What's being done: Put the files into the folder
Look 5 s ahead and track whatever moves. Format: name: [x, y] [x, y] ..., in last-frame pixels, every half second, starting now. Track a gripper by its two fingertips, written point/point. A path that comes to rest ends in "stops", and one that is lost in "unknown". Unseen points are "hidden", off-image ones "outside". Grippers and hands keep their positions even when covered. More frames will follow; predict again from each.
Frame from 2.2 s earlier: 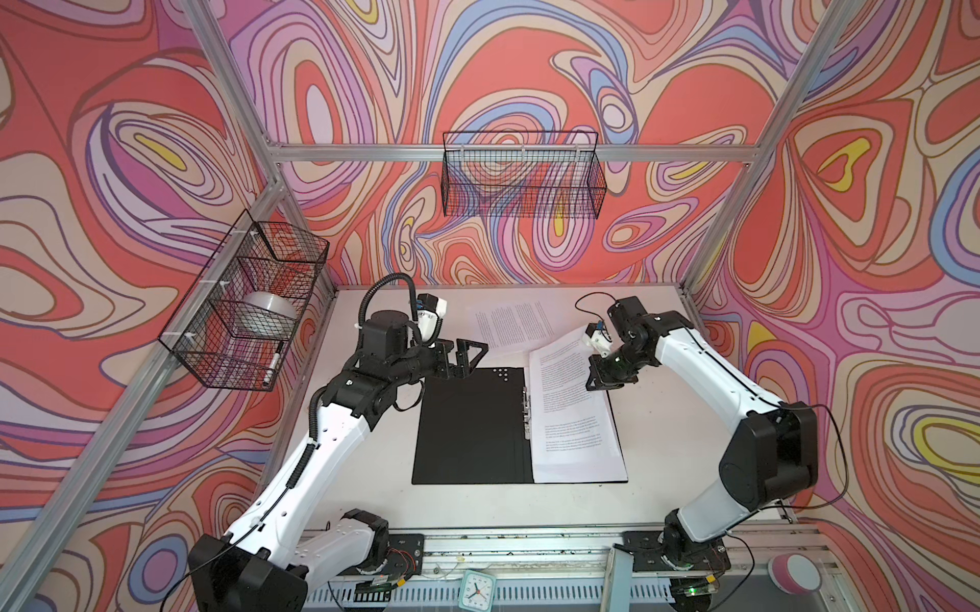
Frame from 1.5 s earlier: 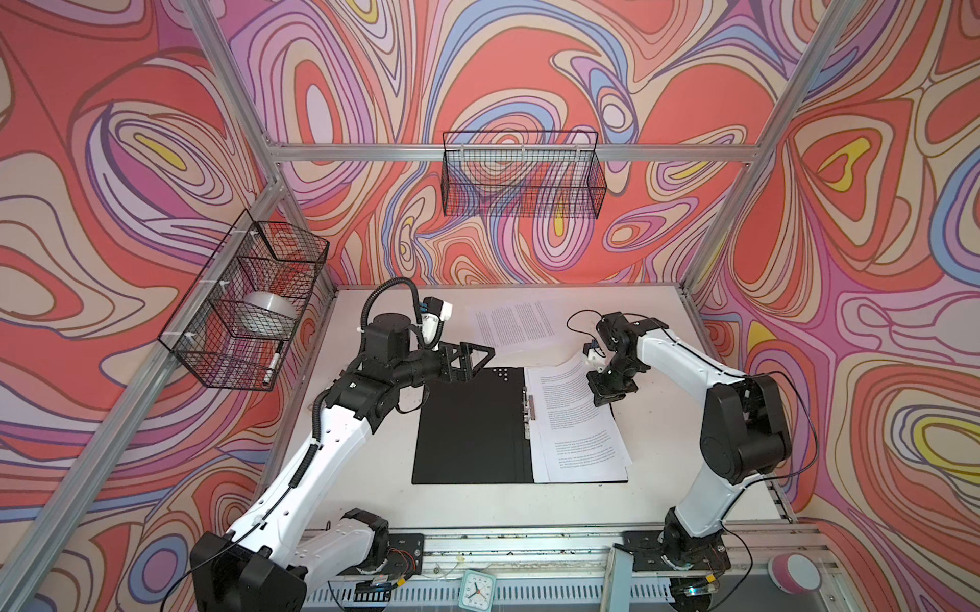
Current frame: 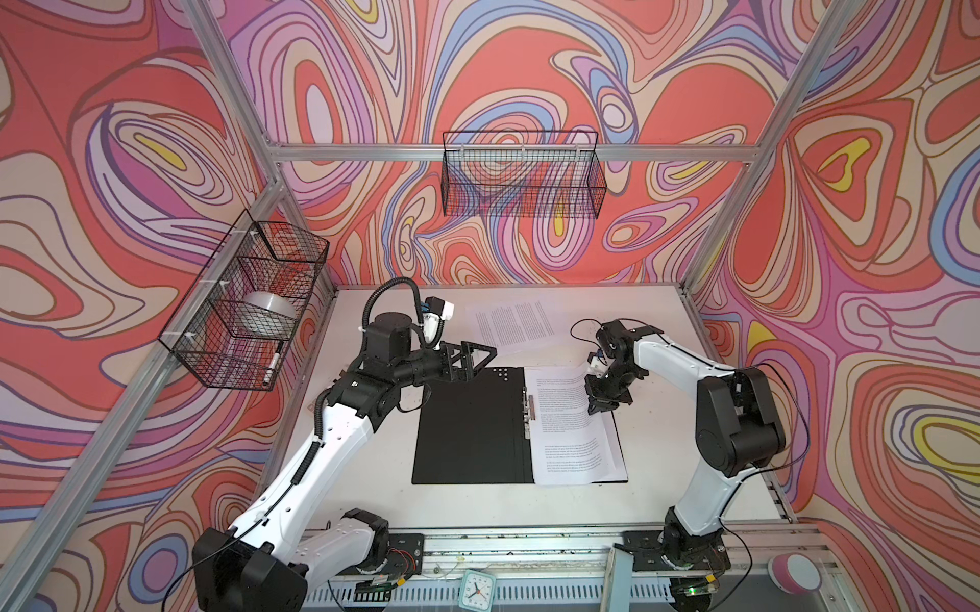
robot's left gripper: [467, 350]/[495, 352] [468, 351]/[495, 353] [468, 350]/[495, 352] [468, 350]/[495, 352] [468, 350]/[495, 352] [461, 350]/[491, 351] [459, 342]/[491, 335] [484, 339]/[511, 329] [489, 341]/[515, 331] [493, 345]/[518, 335] [503, 349]/[528, 339]
robot's right gripper: [590, 413]/[590, 413] [588, 411]/[588, 411] [588, 412]/[588, 412] [577, 407]/[604, 411] [577, 406]/[611, 410] [620, 355]/[659, 367] [590, 341]/[620, 355] [563, 325]/[587, 338] [555, 323]/[578, 335] [551, 318]/[573, 332] [540, 312]/[557, 331]

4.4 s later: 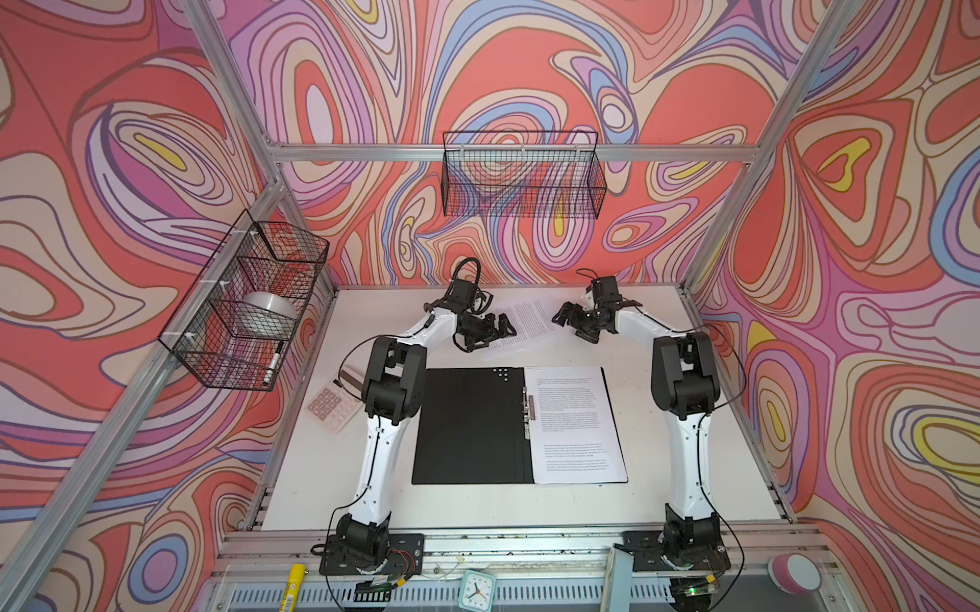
printed paper sheet: [513, 324] [524, 318] [516, 312] [516, 309] [518, 309] [520, 311] [520, 315] [531, 315] [554, 320] [573, 343] [574, 372]
robot's left gripper: [491, 344]/[516, 334] [503, 349]/[528, 339] [503, 349]/[528, 337] [504, 349]/[529, 336] [506, 350]/[530, 336] [509, 351]/[532, 336] [512, 341]/[533, 322] [496, 309]/[520, 294] [464, 347]/[494, 345] [459, 375]/[488, 378] [460, 373]/[489, 376]
robot's right gripper: [552, 320]/[575, 333] [542, 313]/[560, 331] [531, 308]/[544, 329] [520, 311]/[529, 328] [518, 319]/[522, 328] [521, 322]/[522, 325] [527, 322]/[527, 322] [522, 302]/[523, 303] [559, 317]/[559, 317] [574, 340]/[575, 340] [578, 368]/[578, 368]

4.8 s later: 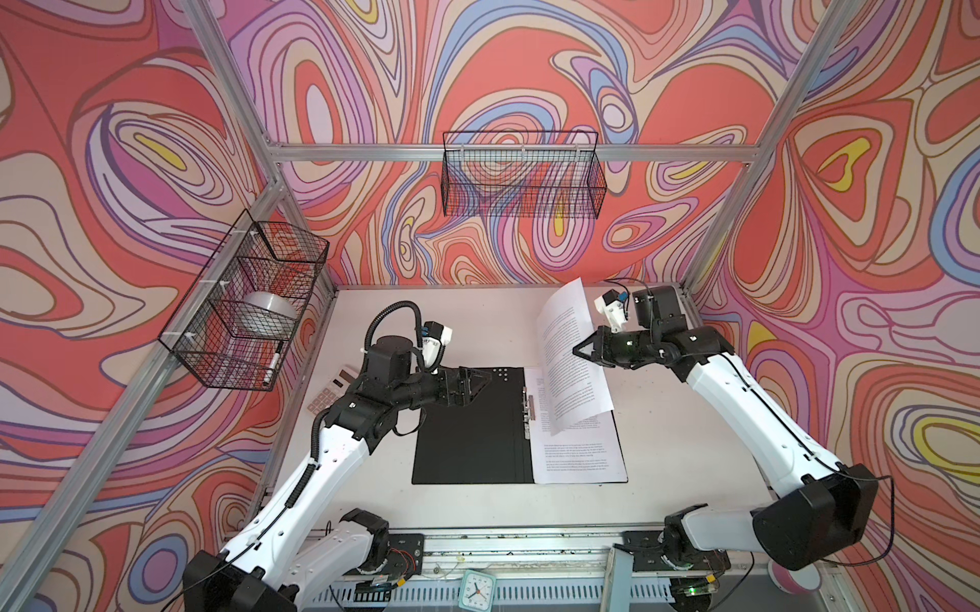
printed paper sheet: [573, 360] [576, 397] [577, 419] stops
robot's right gripper: [573, 351]/[574, 351] [599, 393]/[599, 393] [598, 412]/[598, 412] [594, 411]/[594, 411] [591, 413]/[592, 413] [592, 418]/[592, 418] [590, 418]/[590, 418] [588, 417]/[588, 417] [576, 412]/[600, 422] [581, 412]/[610, 423] [612, 381]/[646, 397]

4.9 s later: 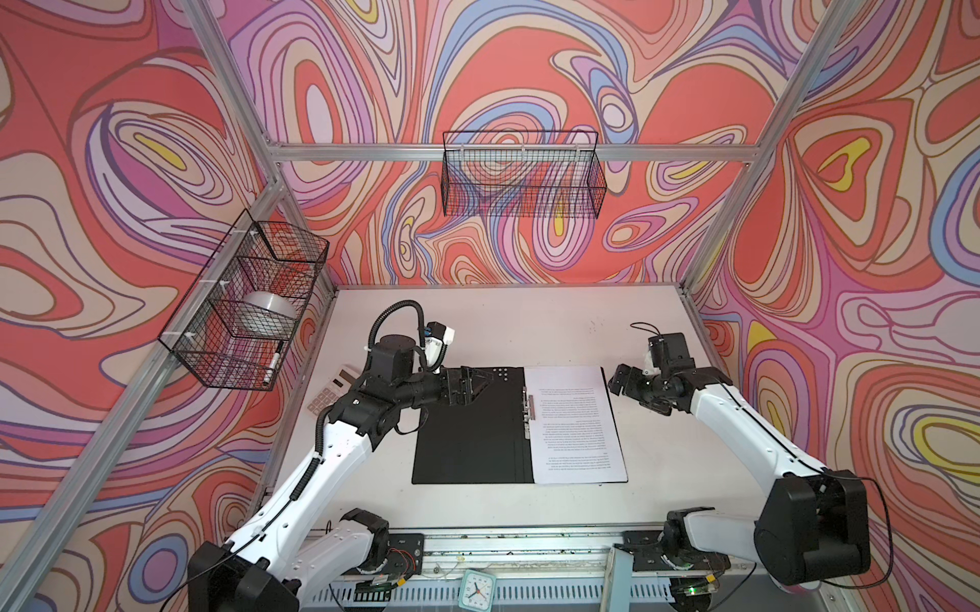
printed paper sheet: [574, 422] [574, 422] [574, 422] [574, 422] [574, 422] [574, 420] [583, 408] [587, 399] stops
open black folder: [519, 425] [519, 425] [519, 425] [519, 425] [519, 425] [520, 422] [529, 412] [534, 404] stops
robot's left gripper: [463, 375]/[491, 378] [457, 378]/[487, 381] [446, 401]/[478, 404] [446, 402]/[478, 404] [446, 402]/[478, 404] [447, 402]/[478, 404] [447, 403]/[479, 405] [451, 407]/[482, 403] [457, 406]/[487, 396] [467, 412]/[493, 397] [465, 417]/[491, 401]
robot's right gripper: [610, 384]/[644, 399] [581, 374]/[613, 386] [527, 402]/[540, 404] [526, 408]/[534, 409] [528, 410]/[533, 410] [528, 409]/[531, 410] [538, 396]/[540, 396] [544, 385]/[546, 385] [541, 372]/[560, 373] [516, 355]/[536, 355] [516, 358]/[534, 358]

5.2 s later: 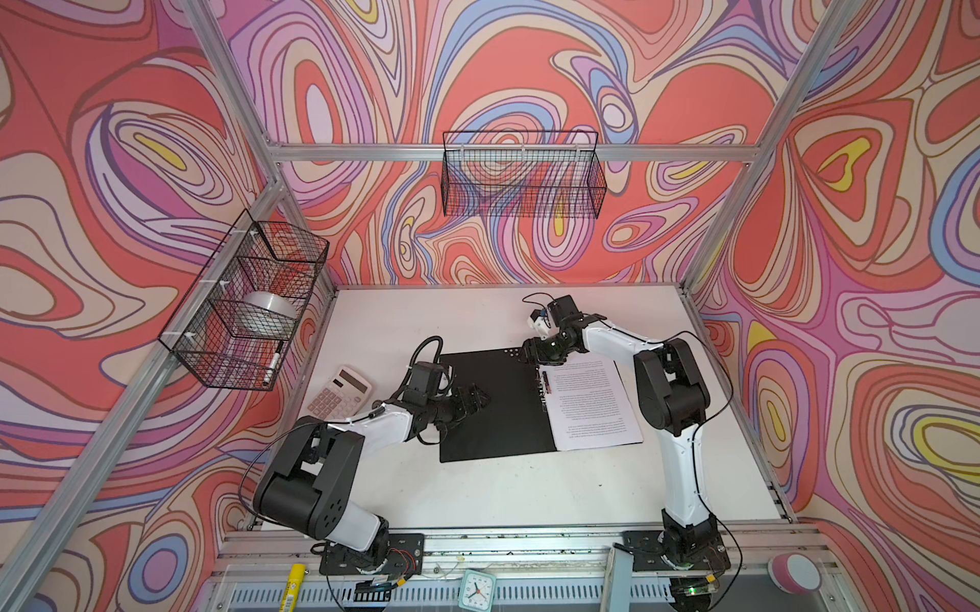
robot's right gripper: [517, 361]/[535, 362] [517, 358]/[532, 360] [516, 354]/[532, 356] [518, 363]/[534, 365] [518, 368]/[533, 370] [526, 372]/[541, 374] [536, 361]/[563, 370] [553, 373]/[573, 390] [542, 379]/[552, 391] [541, 385]/[545, 391] [542, 387]/[543, 388]

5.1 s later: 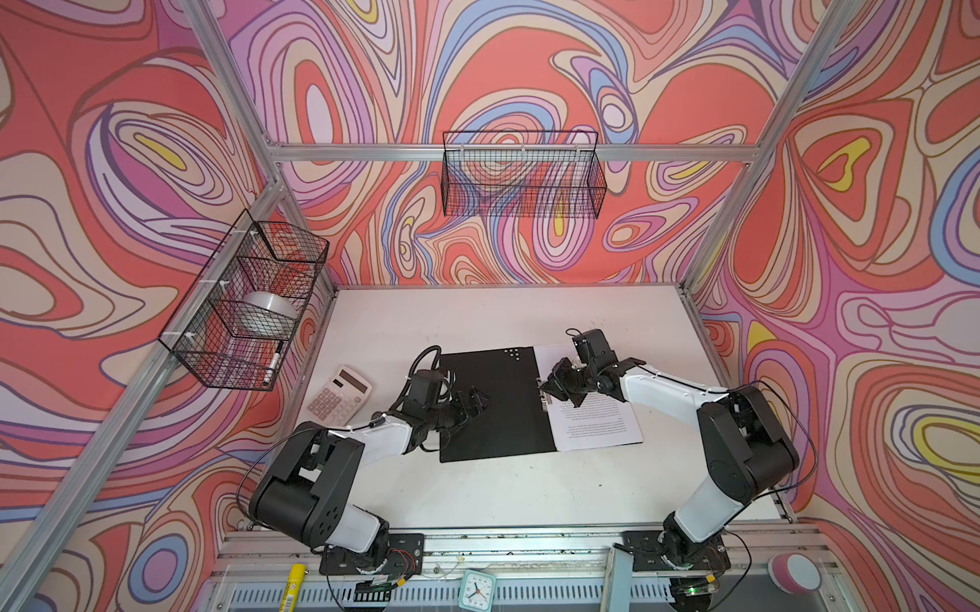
printed paper sheet: [588, 396] [583, 390] [562, 367] [566, 369] [568, 372] stops
open black folder: [536, 401] [533, 398] [519, 384] stops
robot's left gripper: [469, 419]/[492, 402] [468, 417]/[491, 398] [465, 411]/[490, 392] [462, 411]/[487, 392] [459, 411]/[484, 392] [456, 409]/[481, 389] stops
robot's right gripper: [542, 387]/[542, 388] [539, 384]/[539, 384] [524, 367]/[524, 367] [530, 387]/[530, 388] [532, 392]/[533, 392] [533, 392]/[534, 392] stops

